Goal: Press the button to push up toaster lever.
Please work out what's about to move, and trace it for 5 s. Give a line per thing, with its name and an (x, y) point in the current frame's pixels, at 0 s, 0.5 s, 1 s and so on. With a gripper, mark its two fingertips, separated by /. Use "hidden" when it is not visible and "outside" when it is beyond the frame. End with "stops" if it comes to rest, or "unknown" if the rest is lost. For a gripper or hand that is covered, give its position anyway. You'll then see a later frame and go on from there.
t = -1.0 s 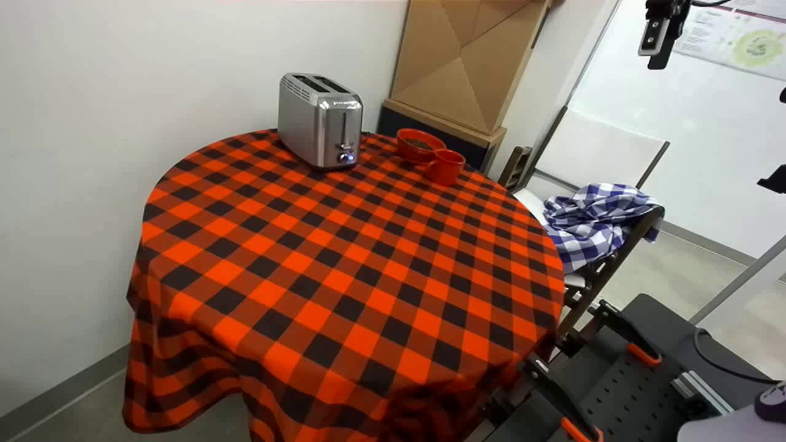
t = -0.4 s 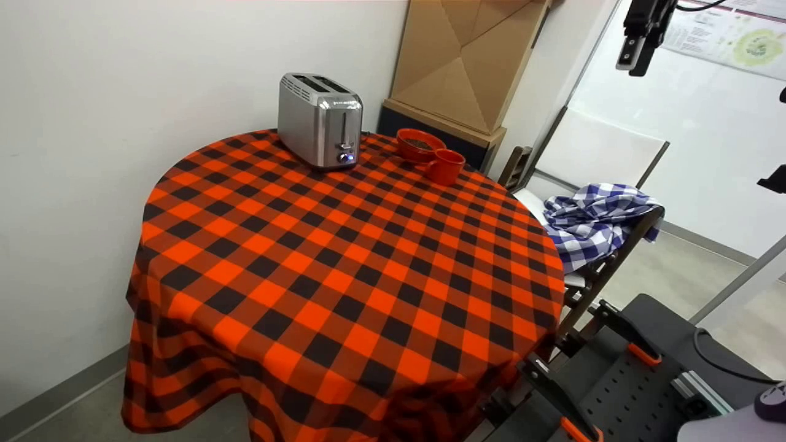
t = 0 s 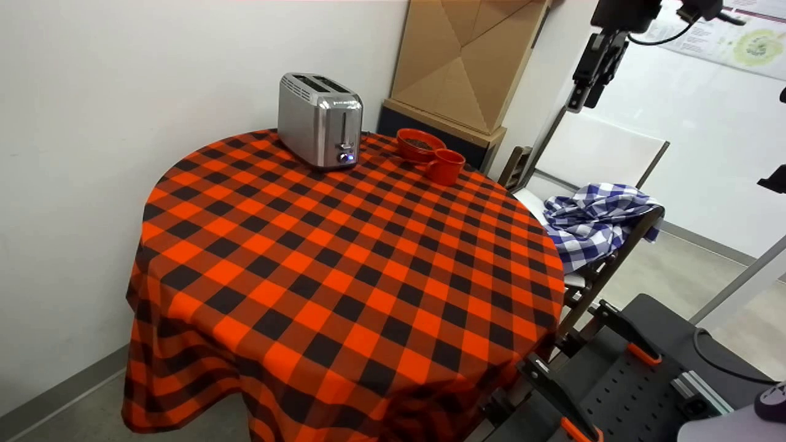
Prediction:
gripper: (588, 106)/(573, 112) (536, 140)/(524, 153) (485, 145)/(467, 156) (449, 146)/(430, 157) (431, 149)/(411, 158) (433, 157)/(412, 167) (425, 169)/(405, 178) (416, 164)/(398, 175) (406, 153)/(387, 164) (392, 149)/(373, 159) (382, 152)/(363, 161)

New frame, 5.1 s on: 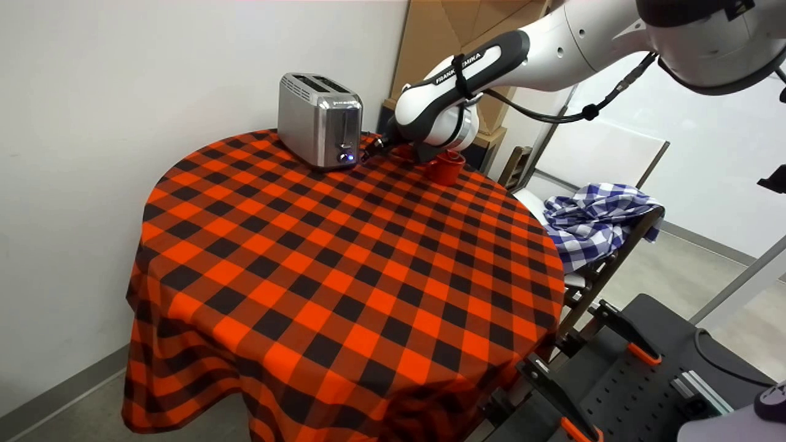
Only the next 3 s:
toaster lever: (346, 149) (346, 149) (346, 149) (347, 136) (347, 123) stops
gripper: (381, 152)/(362, 161) (376, 153)/(356, 161) (373, 152)/(353, 161) (369, 154)/(349, 161) (365, 143)/(345, 146) (354, 136)/(331, 134) (365, 129)/(340, 137)

